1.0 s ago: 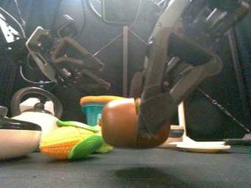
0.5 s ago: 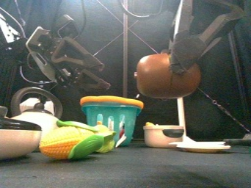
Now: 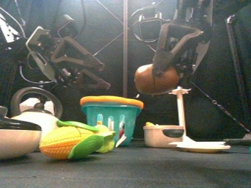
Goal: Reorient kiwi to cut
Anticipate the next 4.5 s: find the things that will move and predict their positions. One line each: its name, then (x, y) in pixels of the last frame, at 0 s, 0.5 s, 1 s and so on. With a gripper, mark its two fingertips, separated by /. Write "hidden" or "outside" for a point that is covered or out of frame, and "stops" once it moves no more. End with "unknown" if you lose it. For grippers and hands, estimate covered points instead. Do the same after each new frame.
brown toy kiwi: (157, 79) (148, 56) (145, 49) (149, 53) (159, 65) (168, 87) (175, 116) (182, 141) (183, 142) (184, 142)
right gripper: (157, 75)/(153, 77) (146, 50)/(148, 54) (142, 46)/(148, 49) (145, 52)/(155, 55) (153, 65)/(168, 67) (158, 88)/(178, 92) (161, 119)/(187, 125) (164, 144)/(195, 153) (163, 145)/(198, 155) (160, 143)/(204, 156)

